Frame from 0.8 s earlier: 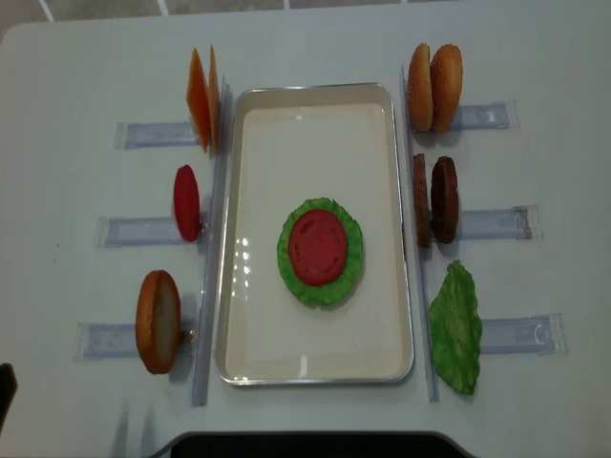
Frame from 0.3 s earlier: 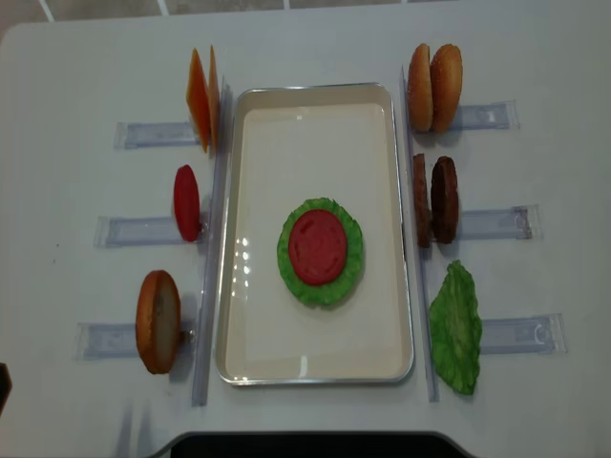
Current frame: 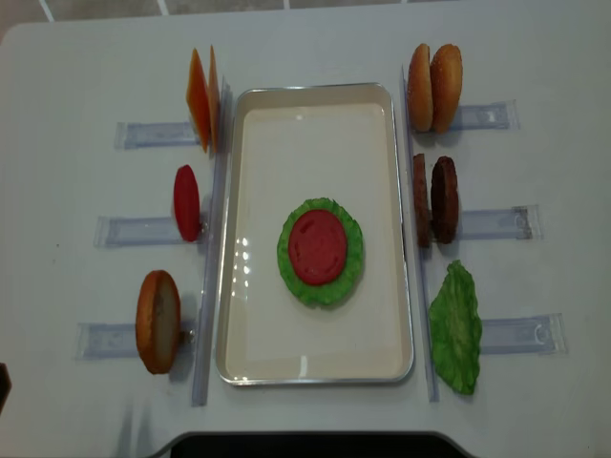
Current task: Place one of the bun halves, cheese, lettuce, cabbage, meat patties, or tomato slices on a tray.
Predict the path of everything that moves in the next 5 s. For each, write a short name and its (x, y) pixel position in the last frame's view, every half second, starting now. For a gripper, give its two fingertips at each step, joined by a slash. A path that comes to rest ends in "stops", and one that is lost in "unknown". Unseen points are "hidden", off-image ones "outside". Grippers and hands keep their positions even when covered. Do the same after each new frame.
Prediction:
brown meat patty: (421, 200) (421, 200) (421, 200) (421, 200) (421, 200) (421, 200) (427, 196) (346, 180) (309, 205) (295, 235) (304, 234)
black robot gripper: outside outside outside (469, 112)/(522, 104) (405, 163)/(448, 153) (398, 190)/(440, 180) (414, 184)/(429, 181) (341, 165)/(350, 162) (308, 192)/(316, 188) (297, 223)/(304, 219) (306, 223)/(313, 219)

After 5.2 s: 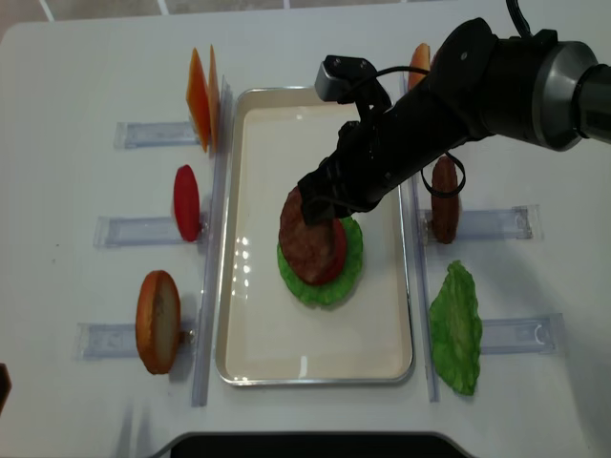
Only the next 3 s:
brown meat patty: (307, 234) (316, 238) (322, 240) stops
black robot gripper: (309, 223)/(316, 219) (317, 219)/(333, 214) (344, 189)/(368, 181) (470, 121)/(513, 104) (605, 91)/(609, 81) outside outside

